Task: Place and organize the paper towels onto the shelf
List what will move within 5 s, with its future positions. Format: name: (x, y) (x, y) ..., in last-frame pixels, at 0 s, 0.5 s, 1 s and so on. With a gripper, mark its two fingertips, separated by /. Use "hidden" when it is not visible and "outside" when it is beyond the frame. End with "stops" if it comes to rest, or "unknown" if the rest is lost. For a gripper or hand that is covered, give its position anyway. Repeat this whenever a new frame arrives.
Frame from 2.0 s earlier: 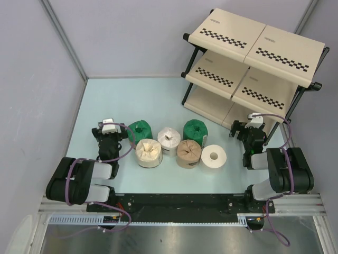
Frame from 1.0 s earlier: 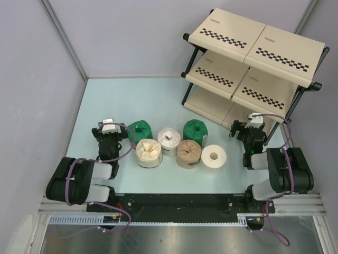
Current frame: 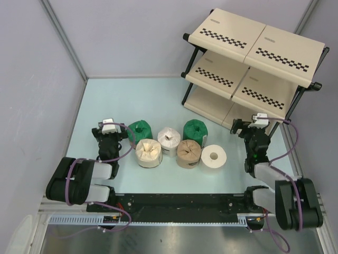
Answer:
green wrapped paper roll: (195, 133) (195, 133) (195, 133) (195, 133) (195, 133) (195, 133) (195, 133) (195, 133) (200, 123) (211, 103) (240, 54)
robot's left gripper: (102, 126)/(120, 123) (102, 126)/(120, 123) (102, 126)/(120, 123) (96, 118)/(114, 112) (99, 121)/(115, 114) (109, 122)/(126, 118) (112, 125)/(129, 121) stops
robot's right gripper: (235, 119)/(253, 121) (226, 114)/(244, 117) (232, 120)/(250, 125) (231, 128)/(249, 133) (220, 130)/(238, 133) (197, 128)/(214, 129) (194, 130)/(210, 131) (196, 130)/(208, 132) (201, 130)/(206, 131) (218, 103)/(223, 103) (258, 44)/(265, 46)

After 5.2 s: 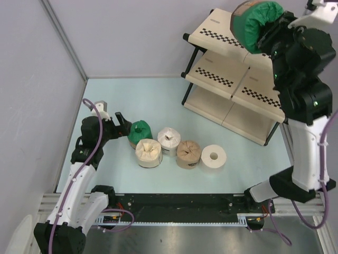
green wrapped paper roll: (256, 26) (254, 27) (254, 29) (256, 32) (253, 31) (251, 29) (255, 29) (257, 30) (253, 28) (243, 26) (245, 25)
robot's right gripper: (267, 23)/(274, 26) (262, 26)/(268, 28) (262, 30)/(268, 32) (266, 30)/(274, 34) (262, 25)/(275, 32) (270, 11)/(282, 19) (279, 26)/(290, 35) (292, 24)/(301, 36) (276, 29)/(287, 40) (261, 34)/(273, 44) (273, 32)/(286, 42)

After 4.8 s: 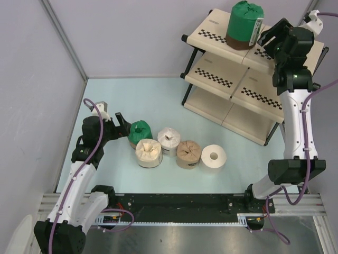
green wrapped paper roll: (139, 134) (139, 134) (139, 134) (139, 134) (139, 134) (140, 134) (140, 134) (144, 129) (153, 113) (209, 54) (283, 49)
robot's right gripper: (265, 33)/(278, 43) (258, 55)/(273, 63) (160, 119)/(176, 114) (146, 136)/(159, 130) (140, 127)/(154, 124) (141, 128)/(154, 126) (141, 130)/(152, 127) (146, 129)/(150, 128) (158, 108)/(163, 107) (218, 51)/(225, 50) (296, 49)/(305, 52)

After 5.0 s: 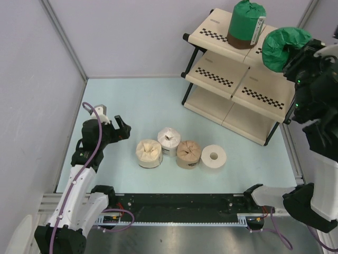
green wrapped paper roll: (285, 49) (278, 43) (277, 40) (277, 37) (277, 32) (279, 32) stops
robot's right gripper: (295, 49)/(305, 52) (298, 42)/(306, 46) (289, 40)/(296, 44) (283, 35)/(298, 42) (284, 28)/(299, 37) (280, 34)/(294, 41) (262, 54)/(277, 57) (223, 45)/(230, 46) (225, 33)/(232, 34) (228, 29)/(234, 31) (231, 28)/(237, 29)

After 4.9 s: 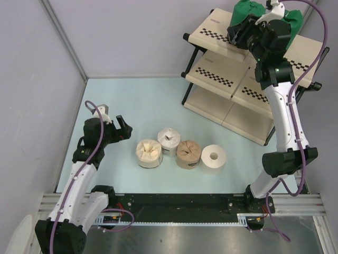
white wrapped paper roll: (169, 142) (169, 142) (169, 142) (169, 142) (169, 142) (169, 142) (169, 142) (170, 142) (172, 138) (193, 120) (214, 103)
robot's right gripper: (230, 28)/(237, 30) (230, 27)/(237, 29) (215, 36)/(223, 35) (172, 116)/(185, 109) (172, 140)/(187, 135) (172, 137)/(186, 133) (171, 138)/(185, 135) (172, 138)/(179, 136) (173, 133)/(179, 132) (212, 82)/(219, 82) (236, 83)/(243, 84)

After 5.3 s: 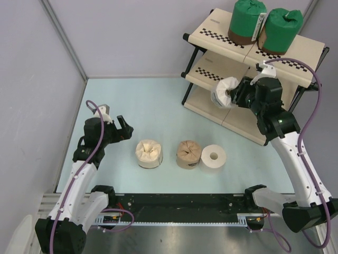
white wrapped paper roll: (226, 93) (228, 87) (230, 81) (231, 75) (230, 72) (229, 69) stops
robot's right gripper: (233, 91)/(240, 93) (235, 79)/(242, 82) (237, 78)/(243, 80) (234, 74)/(243, 78) (235, 71)/(245, 76) (240, 70)/(251, 75) (220, 86)/(232, 88) (199, 121)/(213, 119) (192, 146)/(207, 141) (187, 149)/(201, 144) (188, 150)/(202, 146)

